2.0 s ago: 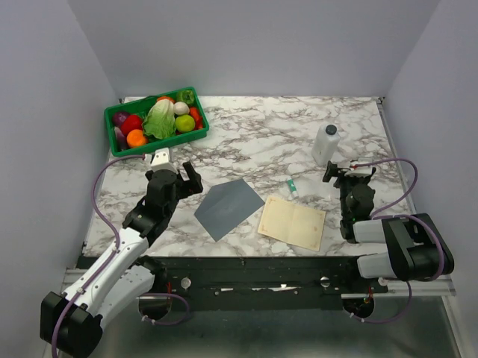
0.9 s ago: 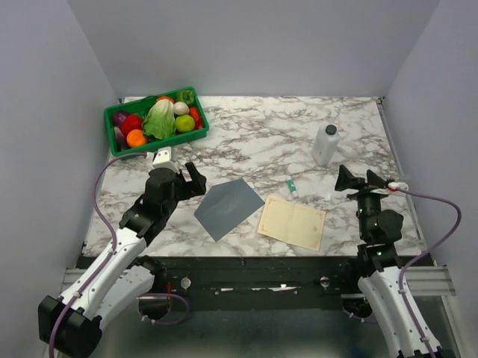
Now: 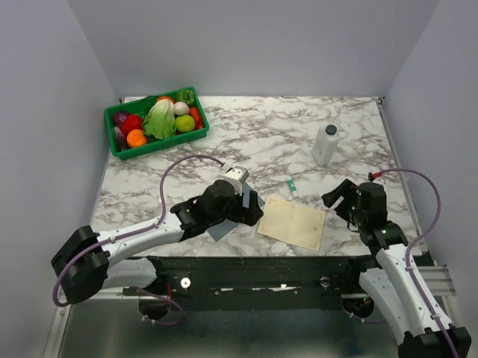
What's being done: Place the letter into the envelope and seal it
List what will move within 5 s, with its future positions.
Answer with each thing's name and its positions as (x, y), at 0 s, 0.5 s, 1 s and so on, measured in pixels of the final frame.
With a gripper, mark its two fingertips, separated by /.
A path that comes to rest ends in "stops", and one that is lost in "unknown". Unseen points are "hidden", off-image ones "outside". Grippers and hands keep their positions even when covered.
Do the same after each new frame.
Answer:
robot's left gripper: (242, 204)/(262, 212) (246, 205)/(267, 212) (251, 206)/(268, 210) (262, 209)/(262, 209) (253, 213)/(253, 213) (261, 216)/(261, 216) (261, 223)/(261, 223) (282, 219)/(282, 219) (291, 229)/(291, 229) (288, 233)/(288, 233) (290, 226)/(290, 226)
robot's right gripper: (324, 195)/(340, 206) (325, 215)/(325, 215) (324, 222)/(324, 222) (324, 225)/(324, 225) (323, 226)/(323, 226) (323, 225)/(323, 225) (322, 224)/(322, 224) (315, 222)/(315, 222) (311, 213)/(313, 214) (310, 204)/(311, 204) (305, 216)/(305, 216)

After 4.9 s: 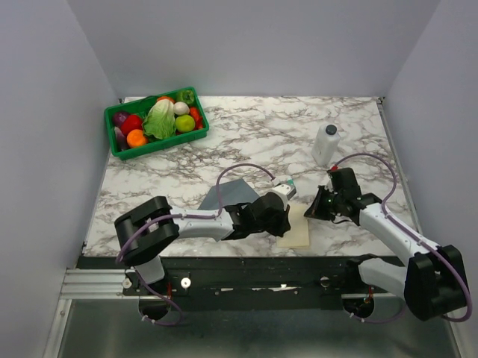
cream paper letter: (293, 225) (293, 226) (293, 226) (292, 227) (290, 221) (290, 216) stops
green and white glue stick: (292, 186) (292, 186) (292, 186) (292, 186) (293, 186) (300, 184) hidden hidden (324, 175) stops
robot's left gripper: (290, 228)/(290, 228) (287, 233)/(287, 233) (295, 253)/(295, 253) (288, 249)/(288, 249) (277, 234)/(277, 234) (267, 221)/(267, 221) (264, 221)/(264, 221) (269, 230)/(269, 230) stops
robot's right gripper: (306, 214)/(306, 214) (306, 218)/(306, 218) (304, 217)/(304, 217) (303, 219)/(303, 219) (303, 224)/(303, 224) (294, 234)/(294, 234) (292, 206)/(292, 206) (307, 202)/(307, 202) (335, 175)/(335, 175) (352, 169)/(352, 169) (324, 194)/(324, 194)

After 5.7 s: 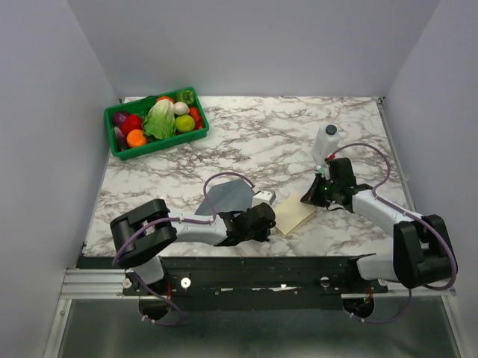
cream paper letter: (293, 215) (291, 219) (290, 222) (290, 224) (289, 229) (289, 229) (289, 229) (290, 228) (291, 227) (291, 226) (287, 225)
robot's left gripper: (269, 232)/(269, 232) (269, 232)/(269, 232) (265, 224)/(265, 224) (268, 218)/(268, 218) (268, 205)/(268, 205) (268, 202)/(268, 202) (274, 221)/(274, 221) (278, 246)/(278, 246) (279, 247)/(279, 247) (271, 231)/(271, 231) (265, 217)/(265, 217)
robot's right gripper: (302, 200)/(302, 200) (304, 211)/(304, 211) (304, 220)/(304, 220) (298, 231)/(298, 231) (297, 238)/(297, 238) (295, 223)/(296, 223) (315, 210)/(315, 210) (313, 208)/(313, 208) (308, 209)/(308, 209) (307, 215)/(307, 215) (305, 223)/(305, 223)

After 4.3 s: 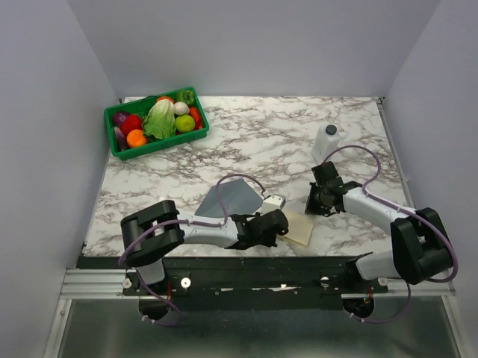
cream paper letter: (292, 227) (289, 225) (285, 224) stops
robot's left gripper: (274, 236)/(274, 236) (266, 223)/(266, 223) (265, 211)/(265, 211) (256, 205)/(256, 205) (270, 208)/(270, 208) (272, 223)/(272, 223) stops
robot's right gripper: (307, 212)/(307, 212) (306, 220)/(306, 220) (303, 227)/(303, 227) (301, 222)/(303, 223) (300, 219)/(307, 222) (297, 218)/(311, 225) (293, 219)/(305, 226) (287, 216)/(298, 221) (284, 217)/(295, 223) (282, 220)/(292, 226) (282, 224)/(292, 230)

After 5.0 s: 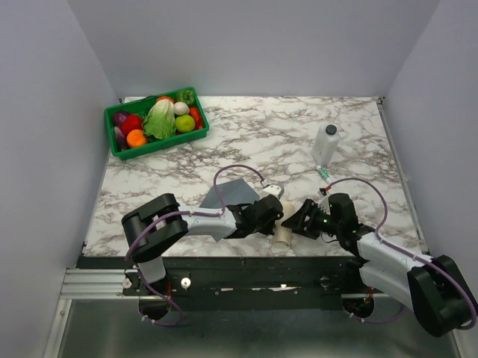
cream paper letter: (283, 224) (288, 225) (297, 224) (299, 226) (302, 227) (302, 225) (302, 226) (314, 216) stops
grey envelope: (228, 208) (228, 208) (228, 208) (228, 208) (228, 208) (228, 208) (228, 208) (228, 208) (229, 209) (230, 211) (233, 220)
robot's left gripper: (273, 226)/(273, 226) (275, 225)/(275, 225) (281, 229)/(281, 229) (282, 229)/(282, 229) (282, 229)/(282, 229) (282, 229)/(282, 229) (278, 229)/(281, 230) (255, 203)/(255, 203) (252, 196)/(252, 196) (259, 199)/(259, 199) (255, 243)/(255, 243)
robot's right gripper: (282, 224)/(292, 230) (285, 225)/(294, 231) (286, 220)/(294, 229) (289, 221)/(297, 230) (298, 223)/(306, 231) (302, 223)/(306, 227) (307, 227)/(307, 227) (318, 215)/(318, 215) stops

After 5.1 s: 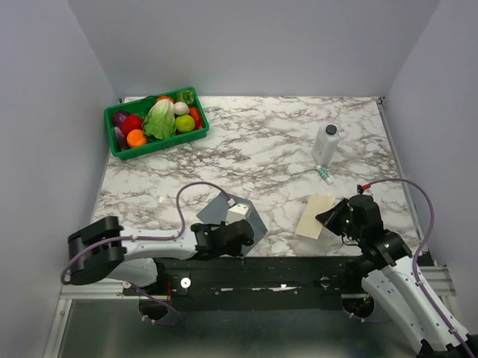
cream paper letter: (315, 216) (314, 216) (315, 216) (317, 212) (304, 207) (288, 203) (271, 200) (267, 200) (267, 203) (271, 205) (271, 209)
grey envelope: (234, 222) (238, 222) (240, 222) (247, 216) (248, 215) (248, 215) (247, 215) (247, 215) (250, 215) (254, 215) (256, 216)
robot's left gripper: (242, 245)/(242, 245) (213, 215)/(213, 215) (219, 211)/(219, 211) (241, 196)/(241, 196) (244, 180)/(246, 180) (220, 217)/(221, 217) (220, 218)/(224, 218) (225, 220)/(228, 220) (232, 221)/(234, 221) (233, 221)/(236, 221) (237, 223)/(239, 223)
robot's right gripper: (318, 216)/(318, 216) (317, 216)/(317, 216) (317, 216)/(317, 216) (319, 212)/(319, 212) (305, 199)/(305, 199) (279, 191)/(279, 191) (272, 198)/(272, 198) (270, 200)/(270, 200) (269, 202)/(269, 202) (275, 206)/(275, 206) (276, 209)/(276, 209)

